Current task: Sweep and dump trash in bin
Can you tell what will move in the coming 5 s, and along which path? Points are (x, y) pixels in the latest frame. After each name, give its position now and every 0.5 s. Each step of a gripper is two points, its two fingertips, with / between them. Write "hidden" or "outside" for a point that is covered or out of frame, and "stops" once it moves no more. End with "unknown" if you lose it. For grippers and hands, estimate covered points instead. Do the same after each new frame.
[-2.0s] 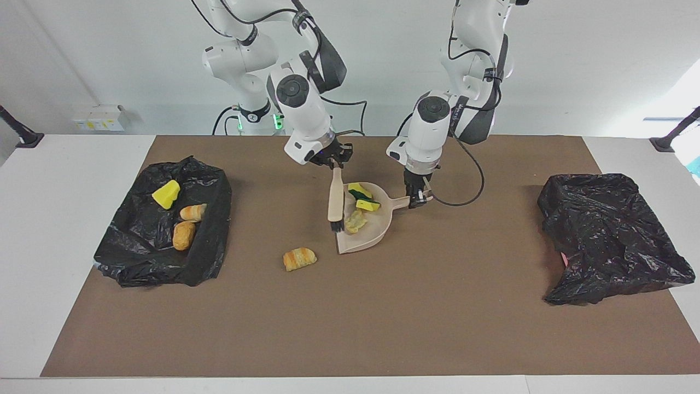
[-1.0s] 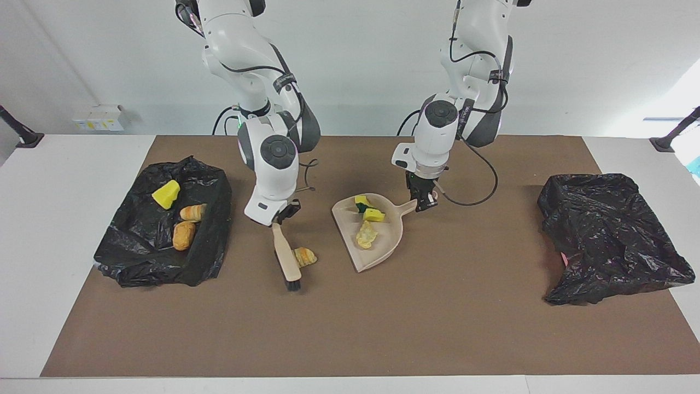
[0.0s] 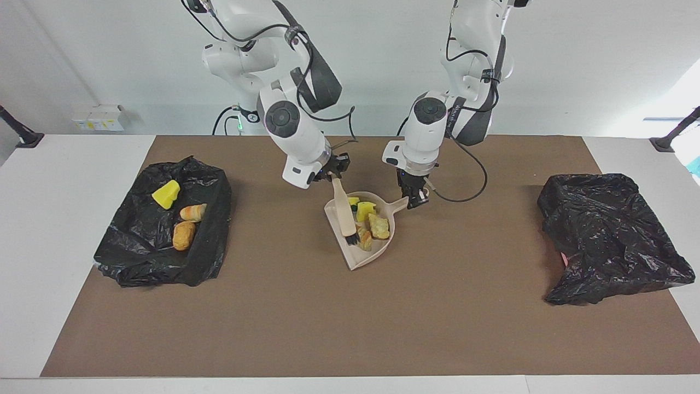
beige hand brush: (343, 209) (315, 178) (326, 173) (333, 175) (344, 177) (351, 177) (350, 174) stops
beige dustpan: (362, 229) (379, 234) (417, 231) (466, 215) (533, 197) (592, 198) (639, 211) (655, 211) (640, 210) (605, 211) (554, 221)
striped croissant: (364, 238) (373, 243) (409, 239) (457, 224) (522, 207) (576, 209) (616, 225) (612, 236) stops
pale yellow bread piece: (378, 225) (395, 234) (433, 234) (482, 222) (548, 206) (603, 205) (643, 214) (613, 233) hidden hidden (594, 242)
yellow-green sponge: (353, 204) (372, 208) (411, 204) (460, 188) (525, 172) (572, 177) (601, 196) (604, 214) hidden hidden hidden
yellow sponge wedge: (365, 210) (383, 217) (422, 213) (471, 199) (537, 183) (588, 183) (622, 194) (607, 204) hidden hidden hidden
robot's left gripper: (405, 200)/(410, 208) (426, 212)/(430, 220) (468, 218)/(472, 227) (521, 207)/(525, 217) (595, 191)/(599, 200) (665, 183)/(671, 192) outside outside outside (683, 170)/(692, 180) (620, 188)/(628, 199)
robot's right gripper: (331, 180)/(339, 177) (312, 144)/(320, 142) (319, 141)/(327, 140) (328, 146)/(336, 145) (344, 147)/(351, 147) (346, 152)/(353, 152) (346, 150)/(354, 150) (333, 165)/(360, 164) (307, 185)/(337, 185) (282, 187)/(315, 189) (248, 165)/(284, 166)

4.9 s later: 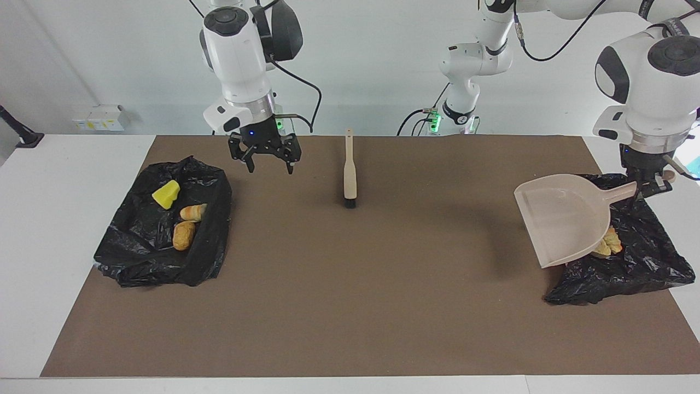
beige dustpan: (565, 218) (503, 235) (439, 252) (393, 248) (362, 253) (349, 254) stops
robot's left gripper: (632, 185)/(639, 196) (551, 199)/(559, 208) (473, 204)/(482, 211) (411, 196)/(422, 200) (367, 202)/(377, 204) (350, 206)/(360, 208) (358, 212)/(381, 214) (403, 223)/(436, 222) (467, 217)/(503, 221) (521, 195)/(558, 198) (542, 163)/(579, 164)
robot's right gripper: (253, 170)/(289, 172) (189, 138)/(227, 140) (171, 133)/(210, 134) (166, 133)/(205, 134) (157, 119)/(196, 118) stops

